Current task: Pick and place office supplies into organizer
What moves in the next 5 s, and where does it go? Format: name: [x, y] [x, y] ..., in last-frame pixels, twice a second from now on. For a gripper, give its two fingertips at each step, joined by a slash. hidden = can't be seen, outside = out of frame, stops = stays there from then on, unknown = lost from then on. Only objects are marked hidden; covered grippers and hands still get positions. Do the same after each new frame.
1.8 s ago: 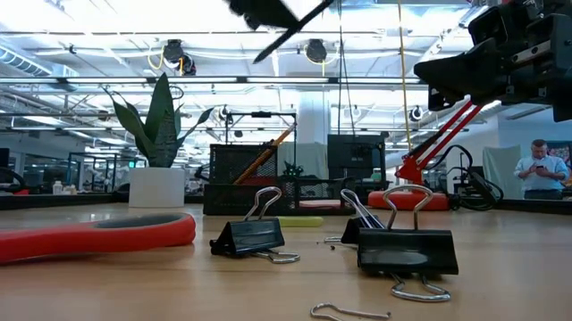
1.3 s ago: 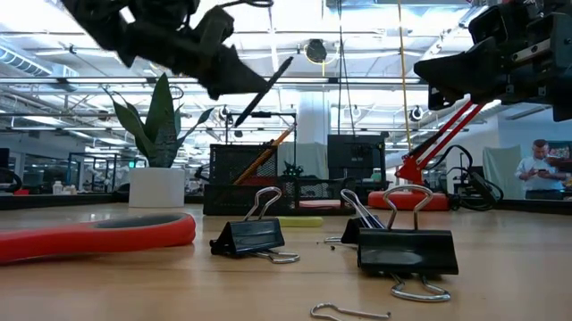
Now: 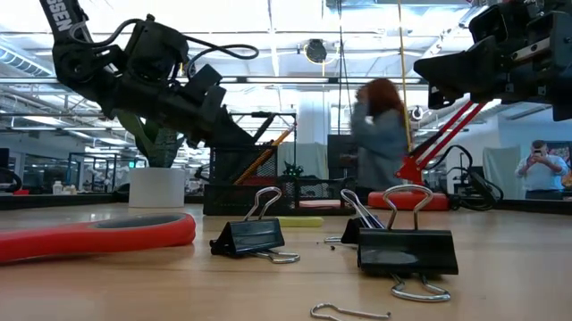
black pen: [248, 146] [249, 147] [249, 164] stops
robot's left gripper: [254, 145]/[255, 144] [254, 147]/[256, 145] [256, 134]/[258, 131] [235, 57]/[234, 51] [240, 101]/[236, 98] [249, 159]/[248, 159] [232, 181]/[231, 181] [189, 100]/[189, 100] [185, 90]/[185, 90] [202, 101]/[200, 100] [200, 115]/[200, 115]
robot's right gripper: [418, 69]/[417, 69] [418, 69]/[417, 69] [418, 69]/[417, 70] [418, 72]/[417, 73] [418, 71]/[417, 71] [417, 62]/[417, 62] [420, 67]/[420, 67] [441, 62]/[439, 63] [453, 24]/[421, 43] [439, 51]/[409, 68] [427, 87]/[382, 109]

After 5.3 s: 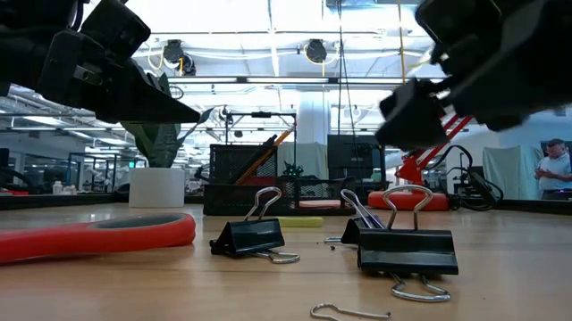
black binder clip: [358, 227] [358, 227] [358, 227] [358, 227] [358, 227] [355, 221] [345, 204] [302, 138] [261, 131] [249, 167] [245, 188]
robot's right gripper: [443, 110]/[380, 138] [372, 159]/[335, 171] [375, 164]/[337, 179] [368, 195]/[324, 201] [367, 190]/[327, 196] [363, 205]/[339, 206] [350, 203]/[349, 203] [285, 80]/[285, 80] [258, 115]/[258, 115] [249, 162]/[249, 162] [249, 163]/[250, 161]

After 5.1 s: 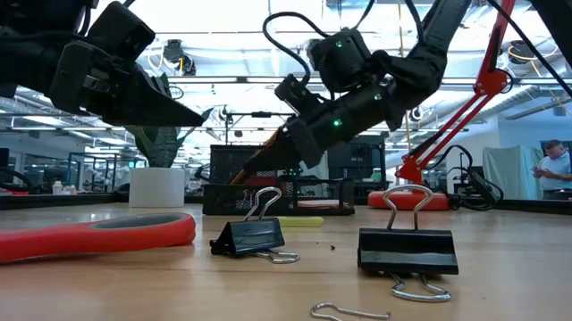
black binder clip: [252, 233] [252, 233] [252, 233] [252, 233] [252, 233] [248, 232] [256, 227] [233, 107] [246, 145] [244, 160] [246, 166]
robot's right gripper: [249, 161]/[251, 160] [276, 50]/[269, 57] [314, 127]/[292, 120] [296, 169]/[265, 157] [288, 168]/[260, 158] [272, 200]/[254, 190] [269, 192]/[267, 192] [241, 85]/[241, 85] [249, 123]/[249, 123] [250, 148]/[250, 148] [255, 157]/[255, 157]

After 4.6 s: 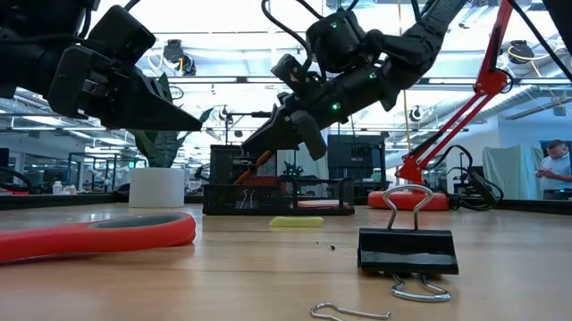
black binder clip: [244, 163] [247, 167] [253, 197] [259, 198] stops
black binder clip: [408, 248] [408, 248] [408, 248] [408, 248] [408, 248] [408, 248] [408, 248] [415, 243] [462, 244] [488, 248] [488, 248]
robot's left gripper: [202, 124]/[201, 124] [203, 123]/[201, 123] [203, 122]/[201, 122] [204, 107]/[202, 105] [255, 105]/[252, 101] [327, 118]/[317, 107] [392, 128]/[397, 99] [405, 142]/[414, 114] [399, 220]/[404, 224] [429, 193]/[442, 175] [452, 161]/[464, 128]
robot's right gripper: [251, 150]/[251, 150] [255, 157]/[255, 157] [258, 145]/[258, 142] [331, 11]/[330, 12] [383, 68]/[383, 68] [383, 82]/[383, 82] stops

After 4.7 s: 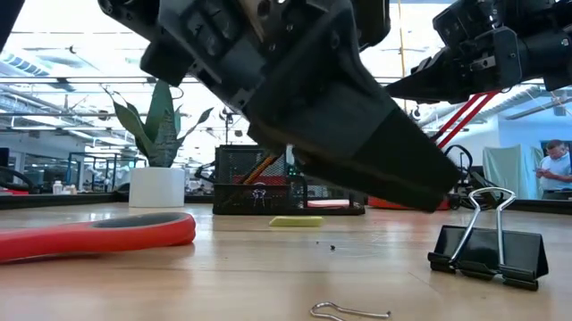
black binder clip: [488, 248] [488, 248] [488, 248] [488, 248] [488, 248] [498, 242] [515, 232] [459, 174] [273, 111] [250, 183] [244, 193]
robot's left gripper: [432, 190]/[441, 167] [461, 148]/[473, 112] [466, 143]/[482, 114] [478, 166]/[493, 145] [483, 177]/[498, 161] [487, 186]/[497, 175] [491, 182]/[493, 180] [458, 116]/[458, 116] [283, 90]/[283, 90] [260, 159]/[260, 160] [257, 166]/[259, 169]

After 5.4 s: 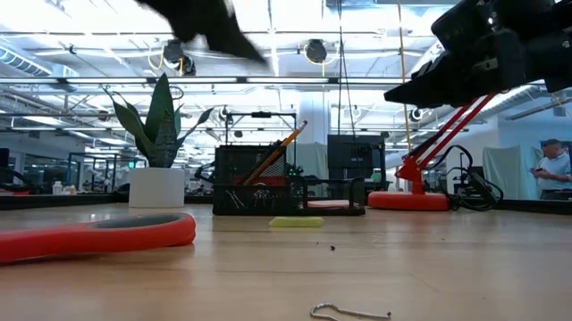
yellow eraser: [296, 221] [296, 221] [296, 221] [296, 221] [294, 221] [293, 221] [290, 213] [283, 174] [274, 154] [258, 163] [250, 169]
black mesh desk organizer: [284, 184] [284, 184] [284, 184] [284, 184] [284, 184] [284, 184] [284, 184] [284, 184] [284, 184] [277, 184] [272, 184]
robot's left gripper: [270, 67]/[271, 69] [190, 74]/[190, 74] [176, 89]/[176, 89] [177, 84]/[177, 84] [177, 84]/[177, 83] [177, 84]/[177, 83] [177, 84]/[177, 83] [177, 85]/[177, 84] [177, 85]/[177, 84] [179, 86]/[179, 85] [182, 88]/[182, 87]
robot's right gripper: [386, 90]/[386, 90] [400, 69]/[400, 69] [338, 135]/[331, 135] [306, 176]/[303, 174] [309, 217]/[307, 211] [311, 231]/[309, 225] [302, 215]/[302, 214] [292, 166]/[291, 165] [281, 144]/[282, 143] [269, 154]/[270, 153] [260, 167]/[261, 166]

